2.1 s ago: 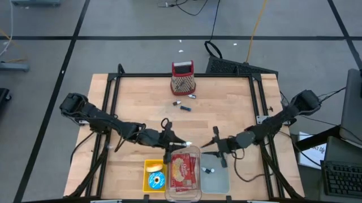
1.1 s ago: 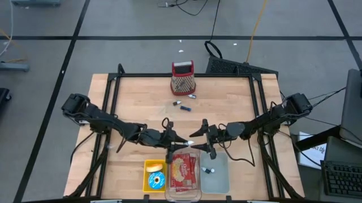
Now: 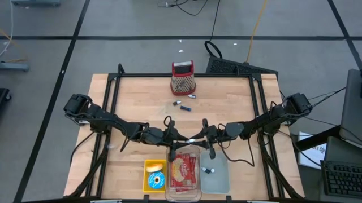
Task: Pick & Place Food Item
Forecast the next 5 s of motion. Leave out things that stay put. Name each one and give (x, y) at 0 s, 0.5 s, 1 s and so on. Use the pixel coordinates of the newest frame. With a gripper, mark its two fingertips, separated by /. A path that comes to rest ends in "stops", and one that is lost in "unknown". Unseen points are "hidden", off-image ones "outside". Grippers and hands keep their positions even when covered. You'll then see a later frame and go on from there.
small white-capped bottle: (190, 141) (191, 142) (202, 157) (210, 167) stops
robot's left gripper: (190, 140)/(190, 143) (189, 142)/(189, 147) (186, 138)/(185, 149) (185, 130)/(186, 141) (184, 130)/(186, 141) (183, 130)/(185, 141) (183, 130)/(185, 141) (183, 130)/(185, 141) (174, 115)/(180, 123) (172, 103)/(177, 110) (173, 103)/(179, 110)
robot's right gripper: (190, 143)/(190, 140) (190, 143)/(190, 140) (198, 158)/(196, 156) (209, 163)/(208, 161) (210, 164)/(209, 161) (209, 164)/(208, 161) (208, 166)/(206, 161) (208, 166)/(206, 159) (206, 161)/(204, 154) stops

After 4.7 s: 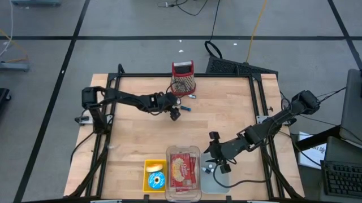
small dark bottle with white cap: (177, 103) hidden hidden (178, 103) (178, 103) (178, 103) (179, 103) (179, 103) (179, 103) (179, 104) (179, 113)
robot's left gripper: (172, 102)/(178, 109) (173, 104)/(179, 110) (177, 105)/(181, 113) (176, 103)/(181, 109) (176, 99)/(183, 104) (173, 99)/(181, 103) (173, 101)/(180, 105) (175, 103)/(181, 109) (176, 105)/(180, 109) (177, 106)/(179, 108) (179, 111)/(181, 114)

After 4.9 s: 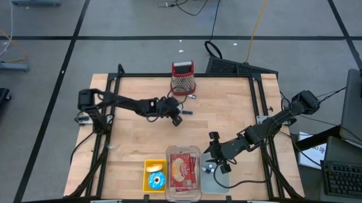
small dark bottle with white cap: (178, 110) (181, 125) (185, 141) (186, 147) (186, 147) (188, 147) (189, 148) (196, 151) (206, 156) (217, 160) (218, 169)
dark tube with blue cap: (187, 113) (187, 118) (187, 123) (186, 127) (186, 130) (186, 133) (186, 136) stops
robot's left gripper: (179, 109)/(180, 111) (183, 129)/(184, 132) (186, 146)/(186, 149) (187, 148)/(187, 152) (188, 145)/(188, 148) (188, 147)/(188, 149) (188, 146)/(188, 149) (187, 132)/(188, 142) (183, 130)/(185, 140) (185, 134)/(187, 144) (185, 132)/(187, 141)
robot's right gripper: (206, 161)/(204, 153) (202, 157)/(201, 149) (198, 152)/(197, 143) (190, 152)/(189, 143) (188, 152)/(187, 145) (188, 149)/(187, 146) (188, 149)/(187, 147) (189, 153)/(189, 151) (209, 159)/(209, 157) (221, 164)/(219, 162) (221, 165)/(219, 160)

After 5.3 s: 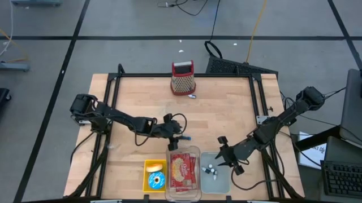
dark tube with blue cap: (185, 138) (185, 138) (185, 138) (185, 138) (185, 138) (185, 138) (186, 138) (185, 137) (183, 129) (182, 121) (180, 116)
robot's left gripper: (182, 128)/(184, 136) (184, 131)/(185, 140) (185, 131)/(186, 140) (179, 128)/(178, 137) (180, 131)/(179, 140) (182, 134)/(180, 143) (183, 134)/(181, 142) (182, 134)/(181, 141) (182, 132)/(182, 135) (177, 122)/(177, 125) (179, 113)/(180, 116)
robot's right gripper: (218, 165)/(215, 159) (213, 158)/(211, 152) (211, 154)/(209, 148) (208, 153)/(207, 148) (207, 154)/(206, 148) (207, 152)/(205, 146) (206, 152)/(205, 146) (206, 152)/(204, 146) (207, 152)/(205, 146) (209, 150)/(207, 144) (213, 146)/(212, 140)

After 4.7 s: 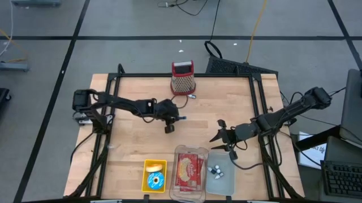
dark tube with blue cap: (181, 118) (179, 114) (177, 112) (177, 111) (178, 112) (178, 112) (178, 112) (178, 112) (178, 112) (194, 130) (209, 149)
robot's left gripper: (177, 117)/(178, 120) (178, 113)/(178, 116) (176, 112)/(175, 114) (176, 111)/(176, 114) (176, 112)/(176, 115) (177, 111)/(176, 114) (177, 111)/(176, 114) (177, 112)/(176, 115) (177, 112)/(176, 114) (176, 108)/(176, 116) (175, 104)/(174, 114)
robot's right gripper: (211, 148)/(209, 142) (211, 140)/(210, 134) (203, 109)/(205, 104) (192, 112)/(193, 103) (179, 113)/(180, 105) (178, 113)/(178, 105) (178, 113)/(178, 106) (178, 114)/(178, 110) (178, 112)/(178, 110) (180, 113)/(180, 110) (205, 149)/(203, 147)

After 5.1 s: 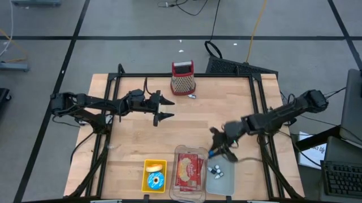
dark tube with blue cap: (212, 152) (213, 155) (214, 157) (214, 160) stops
robot's right gripper: (209, 155)/(208, 153) (214, 159)/(214, 156) (215, 159)/(213, 154) (209, 153)/(206, 146) (198, 113)/(199, 107) (194, 102)/(198, 95) (190, 96)/(194, 90) (192, 100)/(196, 94) (192, 100)/(195, 95) (192, 98)/(194, 96) (191, 99)/(191, 98)

